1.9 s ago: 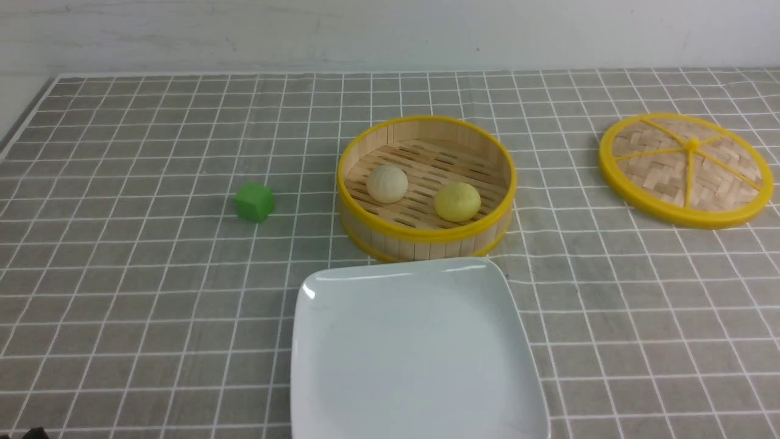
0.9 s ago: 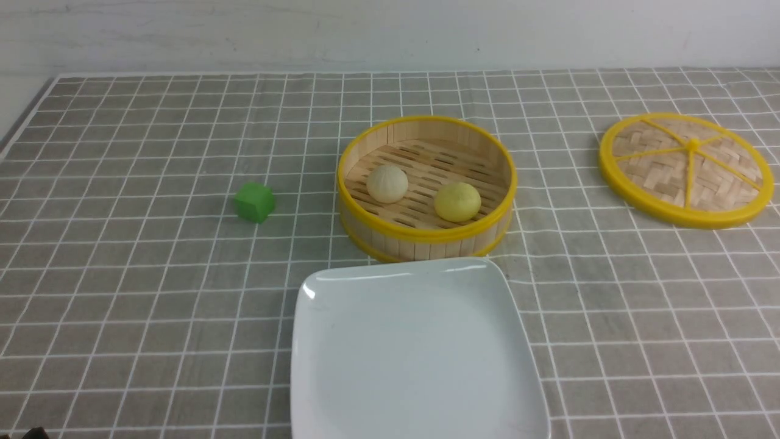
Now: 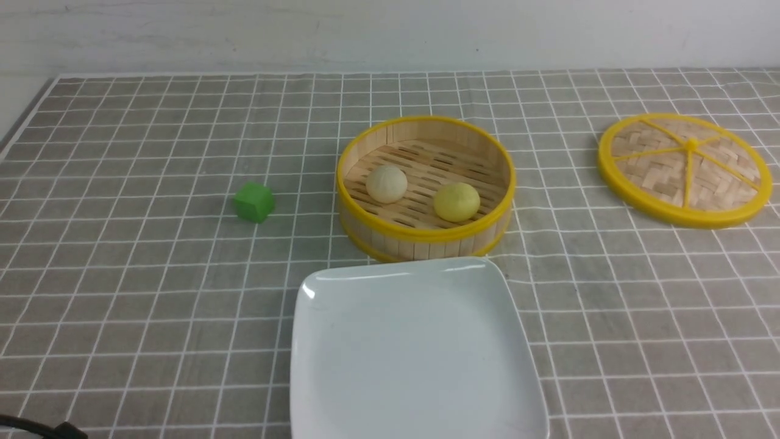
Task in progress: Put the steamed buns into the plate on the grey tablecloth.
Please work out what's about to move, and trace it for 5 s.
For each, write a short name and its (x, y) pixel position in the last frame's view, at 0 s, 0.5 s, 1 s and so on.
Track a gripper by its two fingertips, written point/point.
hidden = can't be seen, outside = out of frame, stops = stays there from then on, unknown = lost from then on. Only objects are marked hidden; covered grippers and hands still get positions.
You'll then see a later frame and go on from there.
yellow steamed bun: (457, 201) (457, 201) (457, 201) (458, 199) (462, 194) (472, 303) (479, 363) stops
robot's left gripper: outside/(74, 438) outside/(85, 431) (70, 424)/(78, 405) outside/(98, 423) (78, 431)/(90, 413) outside/(87, 433) (95, 384)/(125, 371) (150, 267)/(183, 252) (311, 200)/(354, 188) (374, 160)/(414, 160) (380, 181)/(402, 182)
robot's right gripper: outside (664, 344)/(669, 343) (502, 205)/(527, 196) (447, 192)/(476, 178) (461, 181)/(463, 180) (496, 197)/(499, 196) (454, 357)/(472, 346) (512, 312)/(534, 296) (746, 337)/(747, 337) (771, 413)/(773, 412) (755, 397)/(758, 396)

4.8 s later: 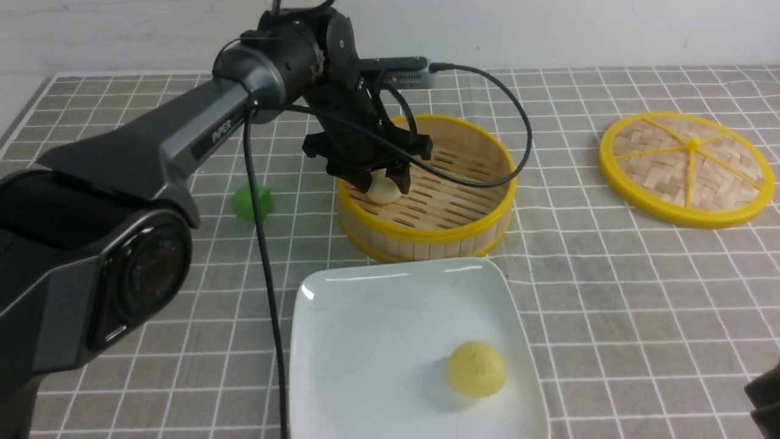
white steamed bun: (384, 184) (388, 185) (338, 60) (347, 297) (351, 353) (355, 364) (357, 371) stops
robot's left gripper: (372, 185)/(408, 187) (387, 182)/(389, 182) (324, 55)/(326, 55) (332, 318)/(335, 319) (353, 342)/(364, 343) (328, 265)/(382, 268) (308, 243)/(309, 243) (301, 240)/(301, 240) (298, 240)/(299, 241) (284, 229)/(286, 230) (269, 233)/(272, 234)
robot's right gripper: (757, 398)/(759, 396) (752, 394)/(755, 392) (748, 391)/(753, 389) (740, 384)/(747, 380) (734, 376)/(743, 372) outside outside outside outside outside outside

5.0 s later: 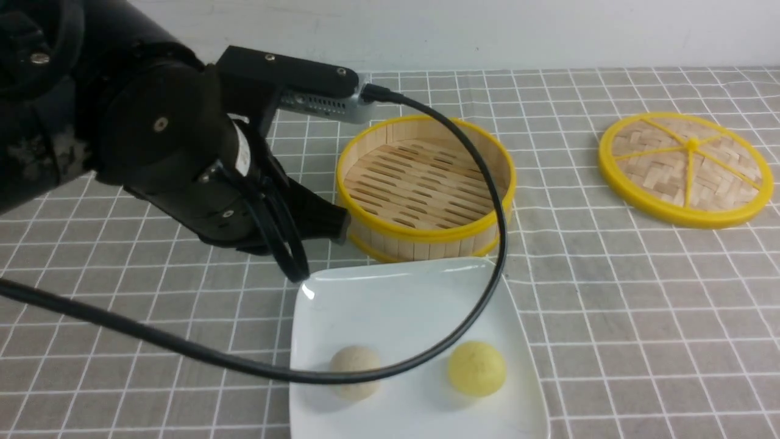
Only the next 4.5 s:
robot's left gripper: (269, 233)/(272, 234) (65, 223)/(68, 223) (6, 412)/(9, 412) (73, 420)/(77, 420) (58, 407)/(64, 406) outside outside outside stops

